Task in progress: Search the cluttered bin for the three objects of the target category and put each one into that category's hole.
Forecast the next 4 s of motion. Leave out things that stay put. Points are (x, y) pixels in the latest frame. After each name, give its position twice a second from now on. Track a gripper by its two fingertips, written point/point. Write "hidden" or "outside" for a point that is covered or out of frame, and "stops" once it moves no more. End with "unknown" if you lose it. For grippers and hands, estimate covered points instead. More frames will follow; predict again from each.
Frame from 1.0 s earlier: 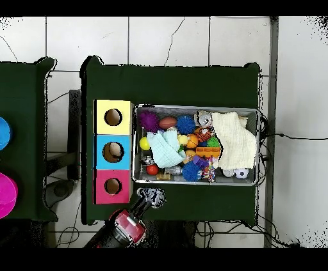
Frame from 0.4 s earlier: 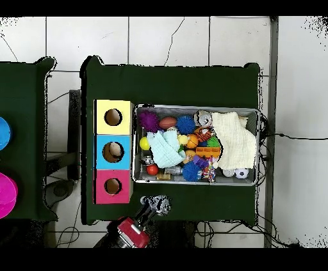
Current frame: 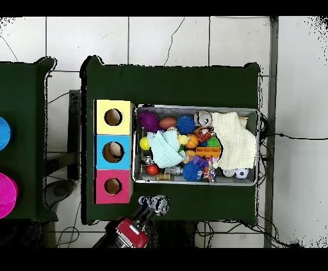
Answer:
crumpled clear plastic bottle: (156, 205) (152, 204) (149, 203) (146, 202) (143, 201) (139, 199) (133, 195) (124, 189) (119, 186)
gripper: (152, 209)/(152, 209) (149, 209)/(149, 209) (144, 207)/(144, 207) (142, 206)/(142, 206) (137, 204)/(137, 204) (133, 201)/(133, 201) (129, 198)/(129, 198) (120, 192)/(120, 192) (112, 188)/(112, 188)

